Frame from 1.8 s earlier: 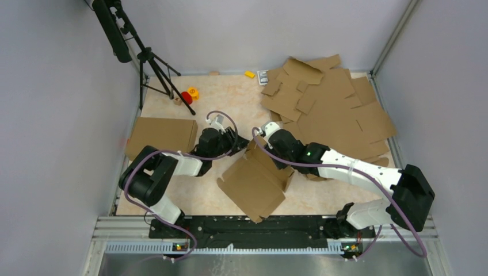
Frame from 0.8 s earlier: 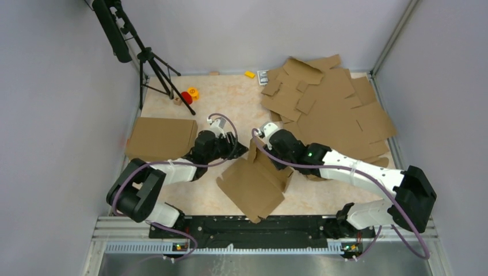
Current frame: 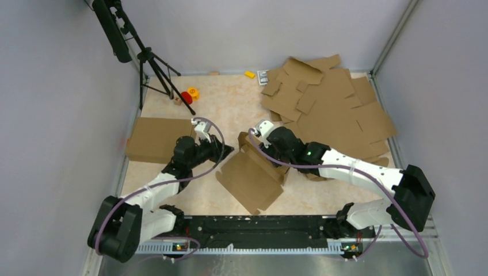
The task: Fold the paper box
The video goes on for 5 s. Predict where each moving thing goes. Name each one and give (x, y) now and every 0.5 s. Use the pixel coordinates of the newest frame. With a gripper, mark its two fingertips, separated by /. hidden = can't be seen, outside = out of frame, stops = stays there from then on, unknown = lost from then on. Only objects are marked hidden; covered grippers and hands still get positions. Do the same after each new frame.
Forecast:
robot's left gripper: (232, 147)/(233, 148) (236, 136)/(236, 136) (247, 144)/(247, 144) (244, 145)/(247, 146) (244, 145)/(246, 148) (246, 146)/(248, 149) (246, 147)/(248, 151) (247, 149)/(248, 152) (247, 153)/(248, 156) (249, 155)/(250, 159) (248, 151)/(250, 156)

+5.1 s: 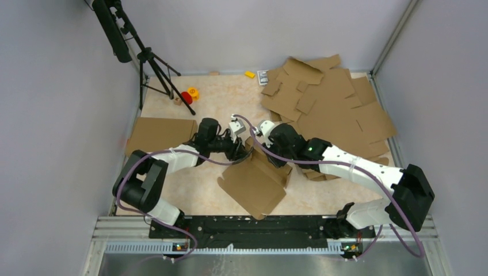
robot's left gripper: (247, 150)/(250, 154) (246, 149)/(248, 152) (243, 147)/(245, 150) (246, 149)/(246, 150) (241, 144)/(243, 146) (243, 143)/(246, 147) (246, 144)/(250, 149) (249, 146)/(251, 150) (250, 145)/(252, 148) (252, 143)/(252, 143) (252, 142)/(252, 142)

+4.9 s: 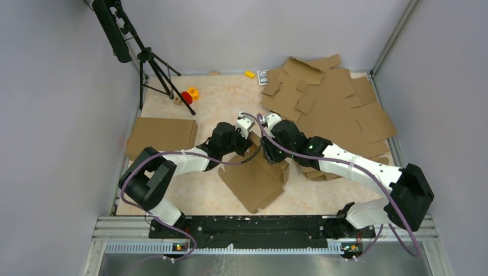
robot's left gripper: (252, 143)/(252, 143) (253, 145)/(253, 145) (251, 149)/(251, 149) (249, 151)/(249, 151) (251, 150)/(251, 150) (247, 147)/(247, 147) (237, 148)/(237, 148) (233, 149)/(233, 149) stops
robot's right gripper: (264, 156)/(271, 151) (275, 158)/(293, 149) (277, 167)/(288, 162) (277, 165)/(283, 162) (278, 166)/(282, 164) (276, 166)/(290, 160) (285, 162)/(300, 158) (284, 164)/(296, 163) (278, 159)/(282, 158) (279, 159)/(280, 159) (273, 162)/(286, 158)

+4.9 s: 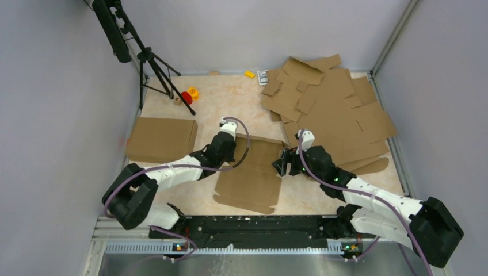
partly folded brown cardboard box: (251, 173) (249, 175) (250, 182) stops
robot's left gripper: (230, 150)/(230, 150) (227, 154)/(227, 154) (227, 160)/(227, 160) (229, 159)/(229, 159) stops
robot's right gripper: (273, 162)/(286, 158) (273, 163)/(290, 158) (269, 165)/(283, 155) (270, 175)/(282, 165) (274, 179)/(281, 174) (274, 178)/(282, 172) (278, 172)/(284, 168) (273, 179)/(280, 173) (272, 179)/(282, 170) (278, 180)/(283, 176) (278, 181)/(281, 179)

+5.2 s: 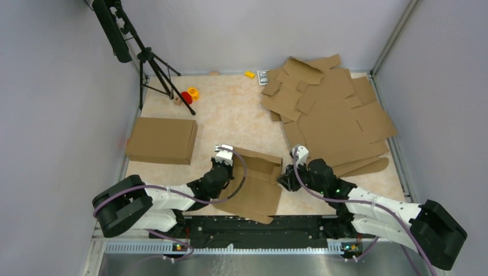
partly folded brown cardboard box: (249, 184) (252, 182) (254, 181) (255, 180) (254, 181) (251, 183) (249, 184) (252, 182) (257, 179) (258, 178) (260, 176)
robot's right gripper: (277, 179)/(280, 176) (278, 171)/(282, 169) (276, 170)/(283, 167) (276, 165)/(283, 163) (272, 168)/(285, 162) (275, 175)/(282, 169) (275, 176)/(279, 173) (278, 170)/(283, 168) (281, 165)/(286, 163) (280, 163)/(284, 162) (283, 159)/(284, 159)

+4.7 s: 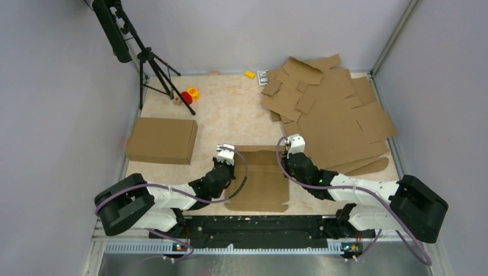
partly folded brown cardboard box: (258, 178) (261, 175) (262, 175) (265, 173) (267, 172) (266, 173) (265, 175) (264, 174) (263, 173) stops
robot's right gripper: (282, 161)/(284, 161) (281, 159)/(287, 158) (284, 156)/(284, 156) (286, 153)/(286, 153) (289, 153)/(289, 153) (288, 155)/(288, 155) (287, 157)/(290, 157) (284, 155)/(297, 155) (285, 156)/(302, 153) (291, 155)/(308, 153) (280, 142)/(291, 142)

